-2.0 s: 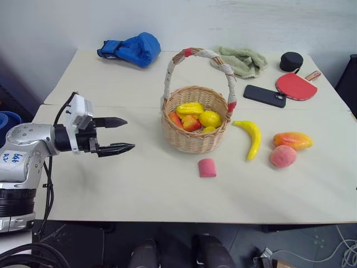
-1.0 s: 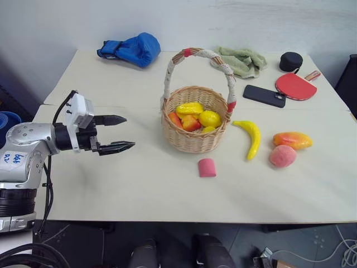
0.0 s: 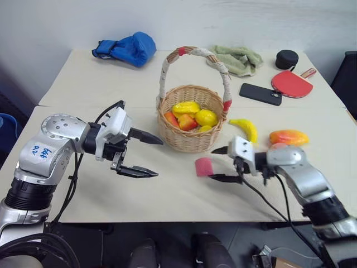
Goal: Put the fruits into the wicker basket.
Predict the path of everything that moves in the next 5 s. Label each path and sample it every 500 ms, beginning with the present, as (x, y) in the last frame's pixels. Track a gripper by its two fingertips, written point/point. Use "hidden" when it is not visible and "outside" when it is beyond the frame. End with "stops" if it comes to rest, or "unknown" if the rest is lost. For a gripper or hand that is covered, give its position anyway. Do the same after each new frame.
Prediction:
pink half-cylinder block: (204, 167) (201, 166) (233, 173) (274, 178) (316, 184) (316, 184) hidden (312, 179) (312, 179) hidden (316, 181)
yellow banana: (249, 135) (247, 134) (247, 134) (247, 134) (247, 134) (247, 134) (242, 132) (232, 129) (201, 118) (191, 113) (188, 111)
wicker basket: (192, 113) (190, 112) (190, 112) (190, 112) (190, 112) (190, 112) (187, 113) (184, 113) (183, 113) (185, 112) (187, 112)
left gripper: (163, 143)/(158, 175) (161, 141)/(158, 171) (166, 134)/(166, 164) (172, 127)/(173, 157) (178, 119)/(181, 150) (186, 110)/(188, 144) (180, 107)/(182, 141) (166, 104)/(171, 137) (160, 102)/(166, 133) (161, 100)/(167, 132) (170, 103)/(174, 135)
right gripper: (211, 152)/(208, 176) (200, 157)/(197, 174) (231, 147)/(221, 161) (269, 130)/(251, 142) (306, 112)/(280, 123) (267, 129)/(246, 136) (251, 134)/(238, 139) (246, 128)/(233, 135) (216, 117)/(205, 127) (202, 110)/(191, 122) (235, 123)/(222, 133)

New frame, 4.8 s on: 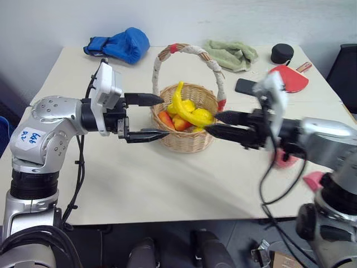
yellow banana: (187, 111) (188, 112) (189, 112) (189, 112) (184, 113) (184, 113) (184, 113) (183, 113) (182, 112) (180, 112) (179, 112)
pink peach: (285, 157) (285, 157) (286, 157) (287, 156) (237, 141) (214, 136) (190, 131) (179, 130) stops
red-yellow mango: hidden hidden (286, 135) (286, 135) (281, 134) (281, 134) (281, 134) (279, 133) (277, 131) (237, 128) (189, 116)
left gripper: (164, 101)/(170, 133) (179, 105)/(182, 139) (192, 109)/(191, 143) (190, 108)/(190, 142) (176, 99)/(180, 132) (178, 100)/(182, 133) (181, 101)/(184, 134) (183, 102)/(186, 135) (179, 101)/(183, 135) (165, 98)/(170, 129) (155, 93)/(162, 123)
right gripper: (214, 116)/(204, 128) (267, 133)/(249, 140) (308, 148)/(283, 150) (297, 151)/(274, 155) (241, 130)/(222, 146) (261, 131)/(241, 148) (280, 132)/(260, 150) (290, 130)/(271, 148) (281, 126)/(266, 142) (240, 120)/(227, 138) (191, 102)/(176, 122)

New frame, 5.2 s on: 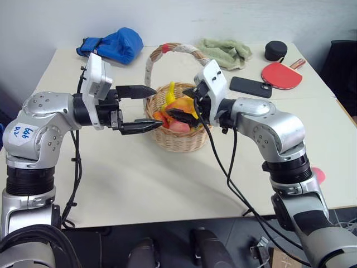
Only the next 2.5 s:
yellow banana: (179, 112) (179, 112) (179, 112) (177, 103) (243, 103) (292, 114)
pink peach: (179, 130) (179, 130) (179, 130) (175, 119) (238, 121) (284, 131)
red-yellow mango: (183, 109) (190, 104) (190, 102) (189, 94) (255, 96) (307, 107)
wicker basket: (181, 112) (181, 112) (181, 112) (181, 103) (246, 103) (295, 113)
left gripper: (157, 92)/(164, 123) (165, 95)/(171, 126) (173, 91)/(178, 123) (172, 90)/(178, 123) (181, 91)/(186, 123) (189, 92)/(192, 123)
right gripper: (182, 92)/(166, 111) (233, 94)/(215, 112) (222, 97)/(202, 106) (218, 94)/(210, 97) (289, 97)/(282, 100) (343, 113)/(336, 117)

